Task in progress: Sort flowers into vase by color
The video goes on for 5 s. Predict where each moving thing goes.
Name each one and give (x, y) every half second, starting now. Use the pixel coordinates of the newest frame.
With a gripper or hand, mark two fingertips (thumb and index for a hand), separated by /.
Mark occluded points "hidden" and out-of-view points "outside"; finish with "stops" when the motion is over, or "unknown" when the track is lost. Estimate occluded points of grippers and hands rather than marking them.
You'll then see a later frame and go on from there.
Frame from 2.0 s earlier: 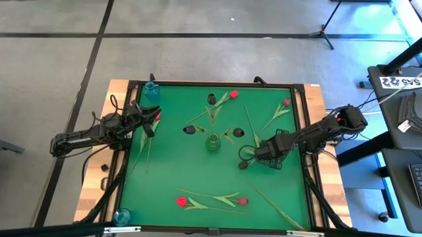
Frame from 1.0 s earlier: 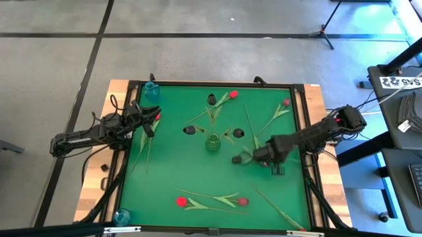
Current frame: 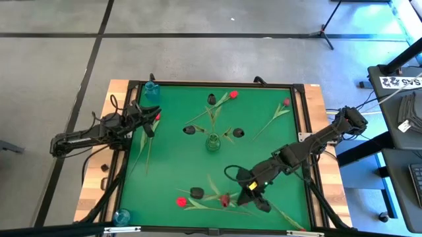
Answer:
black tulip: (218, 196) (218, 190) (218, 184) (216, 168) (215, 151) (214, 141) (212, 133) (210, 134) (209, 139) stops
robot's right gripper: (237, 205)/(237, 205) (218, 189)/(218, 189) (245, 193)/(245, 193) (225, 166)/(225, 166) (220, 144)/(220, 144) (216, 142)/(216, 142) (216, 130)/(216, 130) (215, 133)/(215, 133) (210, 142)/(214, 137) (222, 153)/(226, 147) (255, 170)/(260, 165)

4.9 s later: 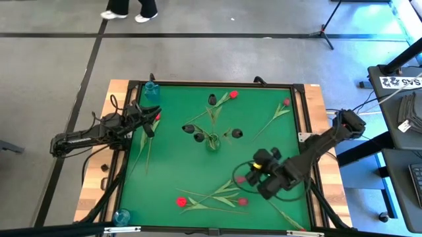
bright red tulip: (286, 216) (286, 216) (285, 215) (283, 213) (282, 211) (279, 160) (276, 114) (264, 81) (239, 90) (226, 103) (219, 115)
hand on the left: outside outside outside outside (60, 13)/(57, 18) (36, 30)/(33, 35) (25, 57)/(21, 63) (14, 70)/(10, 76) outside outside (18, 83)/(15, 89)
hand on the right: outside outside outside outside outside outside outside outside (268, 235)/(263, 225) (248, 236)/(243, 228) (237, 236)/(236, 232)
robot's right gripper: (249, 164)/(254, 159) (279, 194)/(283, 188) (290, 217)/(295, 212) (286, 226)/(290, 220) (285, 215)/(286, 214) (277, 160)/(277, 160) (280, 117)/(280, 117) (265, 88)/(265, 88) (239, 91)/(239, 91) (225, 101)/(225, 101) (219, 110)/(218, 102)

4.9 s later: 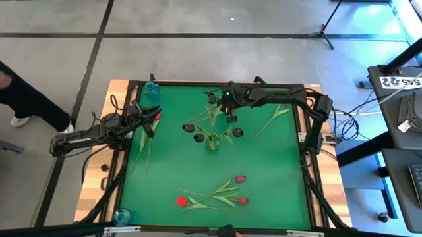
bright red tulip: (216, 105) (216, 105) (216, 105) (216, 105) (216, 105) (216, 105) (210, 108) (200, 113) (190, 119) (186, 121) (186, 121)
hand on the left: (11, 78)/(7, 85) (47, 99)/(44, 106) (41, 133)/(37, 139) (34, 173)/(29, 181) outside outside outside outside outside outside outside
robot's left gripper: (160, 107)/(161, 110) (158, 104)/(159, 107) (164, 109)/(165, 111) (175, 105)/(177, 108) (190, 103)/(194, 107) (201, 105)/(205, 110) (202, 110)/(207, 115) (199, 115)/(199, 116) (177, 131)/(177, 131) (182, 124)/(185, 128) (188, 118)/(191, 122)
robot's right gripper: (220, 110)/(220, 103) (235, 96)/(236, 87) (249, 104)/(250, 99) (244, 123)/(244, 119) (246, 134)/(246, 130) (258, 133)/(259, 129) (254, 137)/(255, 133) (253, 137)/(254, 133) (253, 136)/(254, 132) (253, 140)/(254, 136) (254, 142)/(254, 138)

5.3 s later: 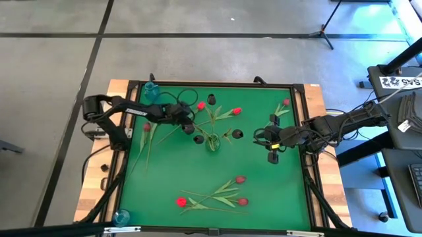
bright red tulip: (185, 120) (182, 113) (168, 77) (150, 59) (140, 49) (144, 52) (148, 63) (152, 69) stops
robot's left gripper: (187, 118)/(190, 121) (187, 117)/(188, 117) (169, 77)/(169, 77) (143, 49)/(143, 49) (139, 43)/(140, 43) (144, 51)/(145, 51) (144, 60)/(149, 60) (148, 70)/(153, 72) (167, 97)/(169, 100) (191, 112)/(193, 115) (201, 117)/(203, 122)
robot's right gripper: (254, 142)/(254, 138) (253, 142)/(254, 138) (255, 144)/(255, 140) (254, 140)/(254, 136) (253, 139)/(254, 135) (253, 134)/(254, 130) (253, 132)/(254, 128) (253, 132)/(254, 128) (253, 132)/(254, 128) (253, 134)/(254, 129) (254, 136)/(254, 132)

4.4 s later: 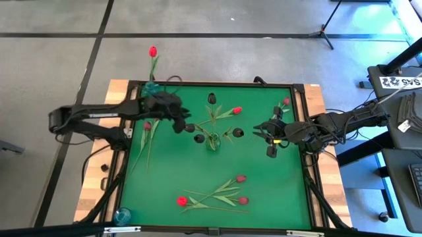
bright red tulip: (220, 117) (220, 117) (220, 117) (220, 117) (220, 117) (220, 117) (220, 117) (216, 114) (194, 108) (183, 113) (183, 113)
robot's left gripper: (189, 112)/(191, 115) (199, 115)/(202, 120) (204, 122)/(206, 128) (205, 123)/(207, 128) (205, 126)/(207, 134) (201, 120)/(204, 127) (200, 121)/(202, 128) (192, 119)/(194, 120) (179, 123)/(179, 123) (167, 127)/(169, 129) (175, 125)/(180, 129)
robot's right gripper: (253, 133)/(254, 129) (253, 136)/(254, 132) (253, 136)/(254, 132) (253, 137)/(254, 133) (253, 138)/(254, 133) (253, 137)/(254, 133) (253, 137)/(254, 133) (253, 140)/(254, 136) (253, 140)/(254, 136) (249, 141)/(249, 137) (250, 142)/(250, 138)

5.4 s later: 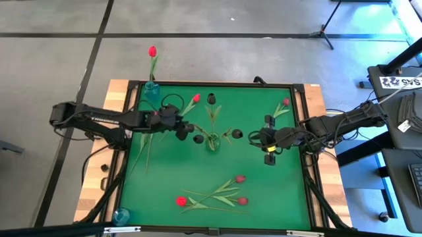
bright red tulip: (183, 113) (183, 113) (183, 113) (183, 115) (183, 112) (182, 107) (176, 96) (171, 84) (149, 71) (133, 63) (129, 57)
robot's left gripper: (183, 118)/(188, 122) (187, 114)/(192, 118) (185, 107)/(190, 111) (185, 105)/(191, 108) (185, 109)/(189, 111) (188, 99)/(189, 99) (179, 82)/(179, 82) (173, 78)/(173, 78) (153, 64)/(153, 64) (132, 56)/(132, 56) (125, 50)/(126, 50)
robot's right gripper: (250, 144)/(250, 140) (253, 143)/(253, 139) (254, 143)/(254, 138) (254, 141)/(254, 137) (254, 141)/(254, 137) (254, 141)/(254, 137) (254, 140)/(254, 136) (254, 140)/(254, 136) (253, 140)/(254, 136) (253, 140)/(254, 136) (251, 133)/(252, 129)

